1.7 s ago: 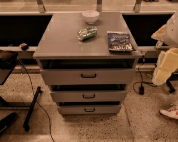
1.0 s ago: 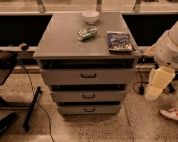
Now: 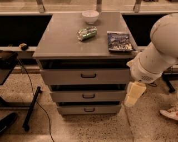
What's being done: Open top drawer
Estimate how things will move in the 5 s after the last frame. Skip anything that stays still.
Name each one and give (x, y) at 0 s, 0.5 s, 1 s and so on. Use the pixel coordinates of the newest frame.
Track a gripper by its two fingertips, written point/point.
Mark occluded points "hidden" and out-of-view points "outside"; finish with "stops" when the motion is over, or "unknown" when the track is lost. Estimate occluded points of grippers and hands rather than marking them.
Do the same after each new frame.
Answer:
robot gripper with yellow fingers: (127, 64)/(128, 105) (127, 63)/(128, 104) (118, 60)/(118, 99) (108, 59)/(108, 95) (107, 59)/(108, 95) (104, 68)/(110, 101) (104, 70)/(113, 101) (105, 69)/(114, 98) (107, 66)/(115, 93) (109, 69)/(113, 90) (110, 71)/(113, 89)

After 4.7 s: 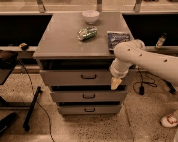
grey top drawer with black handle: (88, 72) (88, 74) (88, 76) (88, 77) (88, 77) (88, 77) (88, 77) (88, 77) (88, 79) (88, 80) (88, 84)
robot gripper with yellow fingers: (110, 69)/(113, 88) (110, 72)/(113, 89) (110, 74)/(114, 90) (110, 75)/(115, 93) (112, 74)/(120, 101) (110, 75)/(118, 100) (109, 77)/(116, 99) (107, 78)/(115, 99) (107, 80)/(115, 103) (106, 83)/(115, 107) (108, 89)/(118, 115)

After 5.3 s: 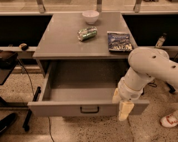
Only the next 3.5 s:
grey top drawer with black handle: (88, 89) (89, 92) (89, 93) (89, 93) (89, 93) (89, 94) (89, 97) (89, 99)
robot gripper with yellow fingers: (114, 102)/(122, 120) (111, 89)/(119, 110) (109, 88)/(115, 104) (107, 93)/(110, 100) (106, 100)/(107, 103) (107, 105)/(108, 108) (109, 108)/(110, 112) (112, 105)/(113, 109)

